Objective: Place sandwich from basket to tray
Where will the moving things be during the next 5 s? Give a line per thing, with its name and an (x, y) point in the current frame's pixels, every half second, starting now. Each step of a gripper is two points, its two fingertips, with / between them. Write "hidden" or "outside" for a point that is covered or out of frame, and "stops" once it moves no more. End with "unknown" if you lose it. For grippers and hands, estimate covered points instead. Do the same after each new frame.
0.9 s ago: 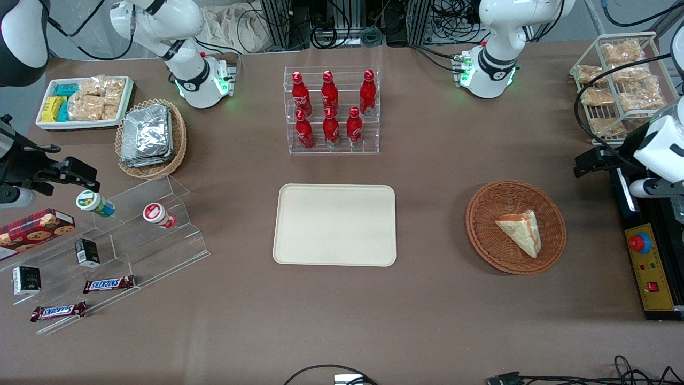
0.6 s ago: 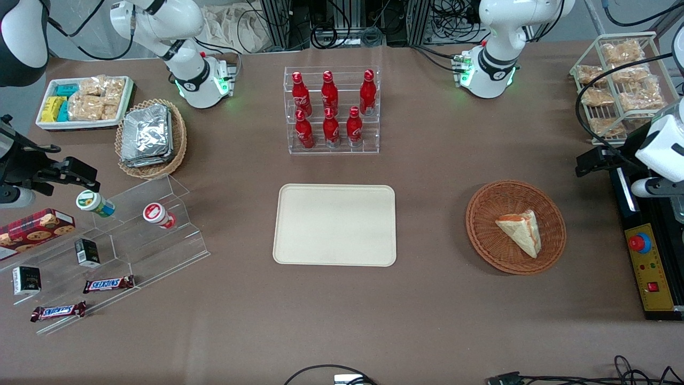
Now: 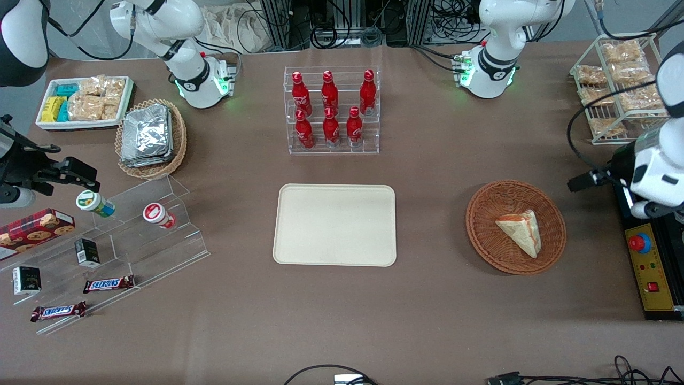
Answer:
triangular sandwich: (520, 230) (520, 230) (520, 230) (520, 230) (522, 232) (541, 219) (490, 224) (419, 233) (381, 228) stops
gripper: (571, 188)/(607, 174) (541, 227)/(565, 207) (526, 240)/(545, 218) (517, 239)/(534, 217) (520, 234)/(526, 224) (548, 218)/(553, 214) (494, 217)/(502, 218) (415, 227)/(422, 227) (378, 219)/(383, 219) (377, 220)/(391, 219) (390, 197)/(421, 194)

